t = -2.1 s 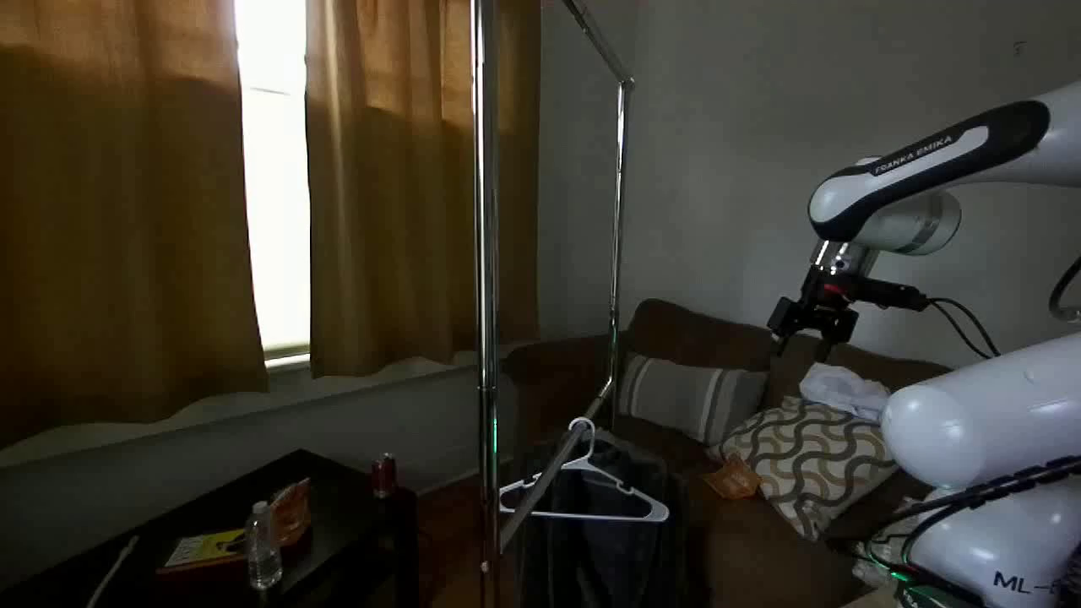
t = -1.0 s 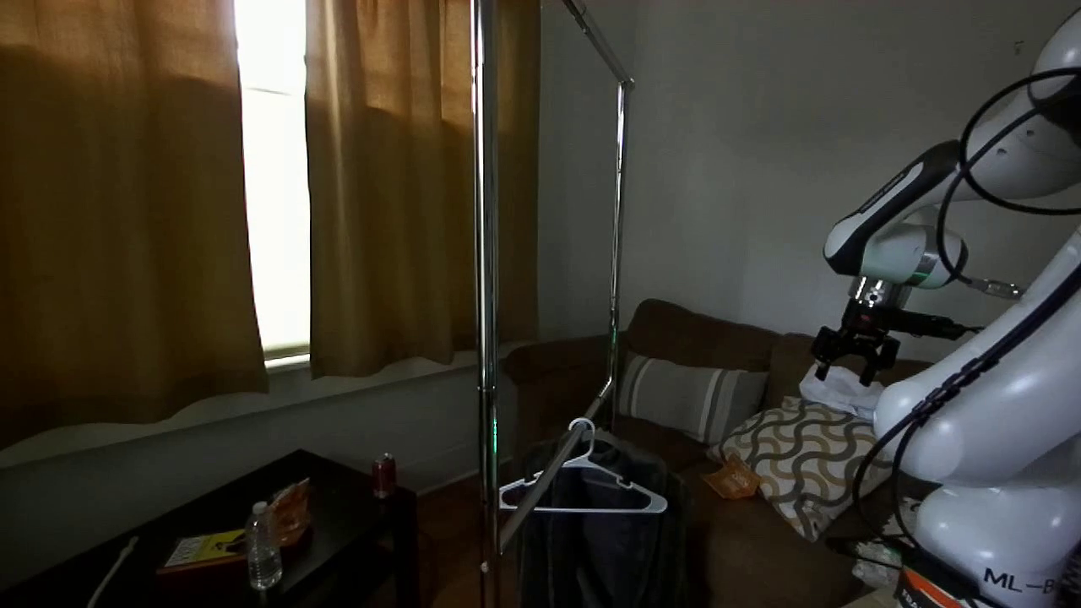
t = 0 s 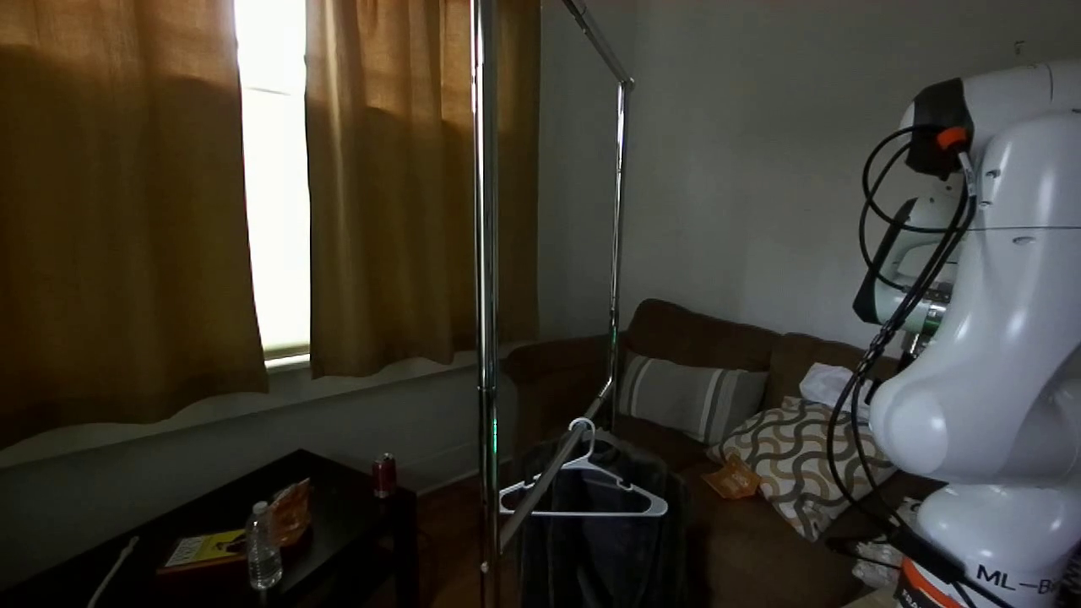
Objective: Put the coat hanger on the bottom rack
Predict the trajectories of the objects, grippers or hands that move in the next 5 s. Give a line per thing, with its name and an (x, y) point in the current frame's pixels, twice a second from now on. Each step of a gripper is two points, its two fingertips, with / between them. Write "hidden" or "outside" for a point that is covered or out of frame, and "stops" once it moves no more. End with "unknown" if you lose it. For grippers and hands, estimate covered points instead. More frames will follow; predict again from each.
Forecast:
gripper: (921, 435)/(878, 429) (929, 444)/(883, 435) (949, 476)/(899, 459) (966, 494)/(915, 479) (969, 492)/(917, 478) (991, 514)/(937, 503) (983, 526)/(930, 516) (988, 536)/(935, 529) (999, 545)/(945, 541) (1009, 556)/(955, 552) (1009, 556)/(955, 552)

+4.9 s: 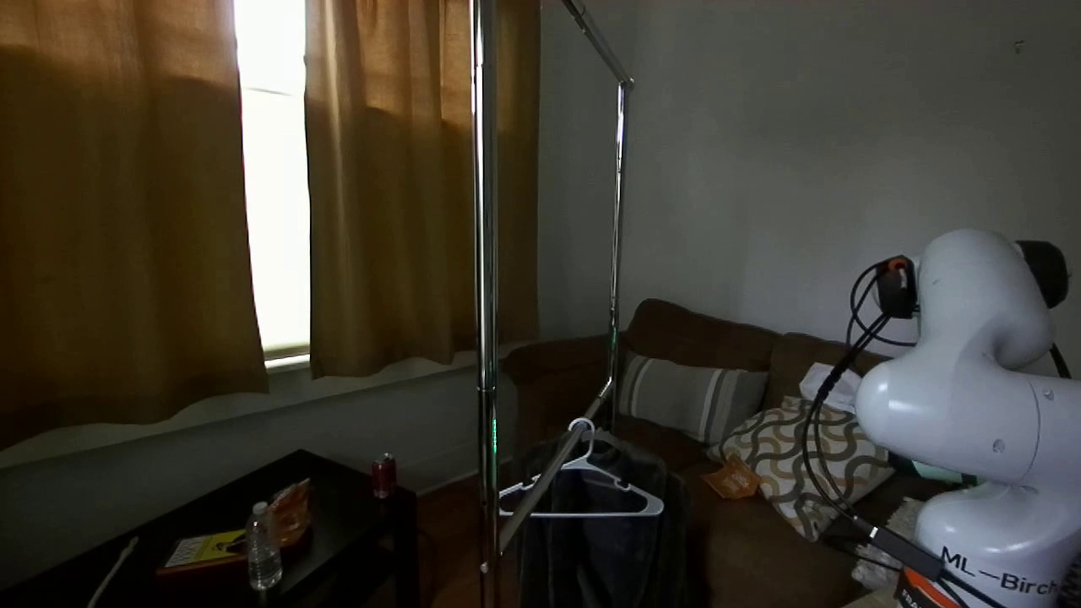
gripper: (1006, 557)/(953, 552) (1032, 554)/(977, 550) (1021, 557)/(968, 554) (1000, 562)/(955, 559) (978, 562)/(963, 561) (963, 547)/(958, 548) (955, 511)/(951, 512) (935, 464)/(931, 466) (885, 429)/(882, 432) (823, 402)/(820, 405) (817, 402)/(815, 405)

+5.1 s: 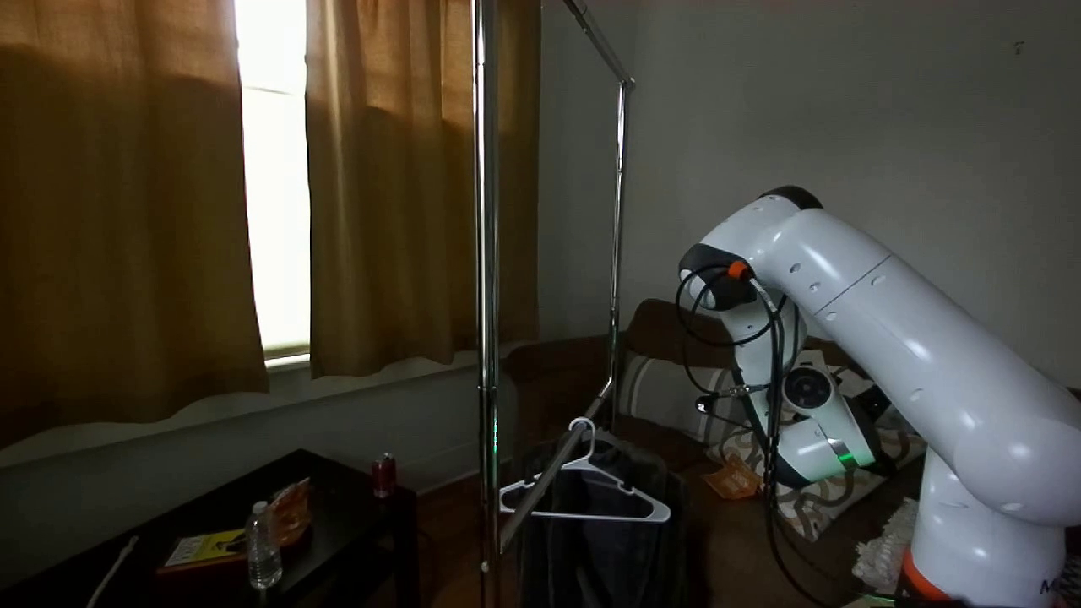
gripper: (818, 402)/(815, 405) (774, 401)/(772, 404) (731, 399)/(730, 403) (715, 396)/(714, 400) (702, 400)/(702, 403) (688, 403)/(688, 407) (671, 412)/(671, 415) (650, 414)/(649, 417) (632, 419)/(632, 422) (621, 426)/(621, 430) (621, 435)/(621, 438)

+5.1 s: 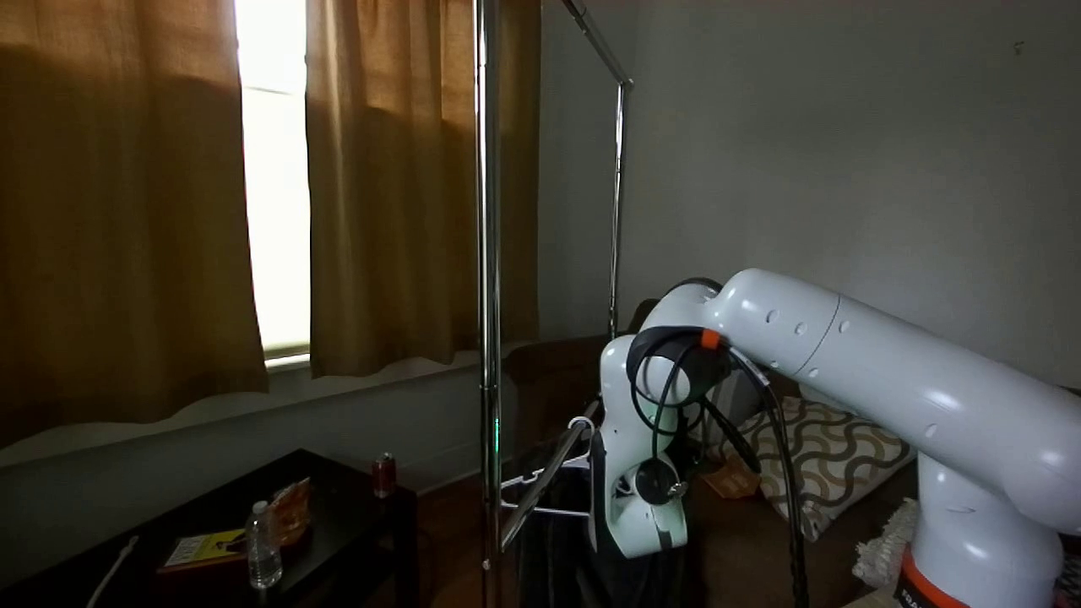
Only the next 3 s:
gripper: (621, 436)/(621, 439) (623, 434)/(622, 455) (637, 423)/(636, 461) (653, 428)/(648, 466) (655, 424)/(642, 457) (652, 410)/(634, 436) (661, 399)/(643, 420)

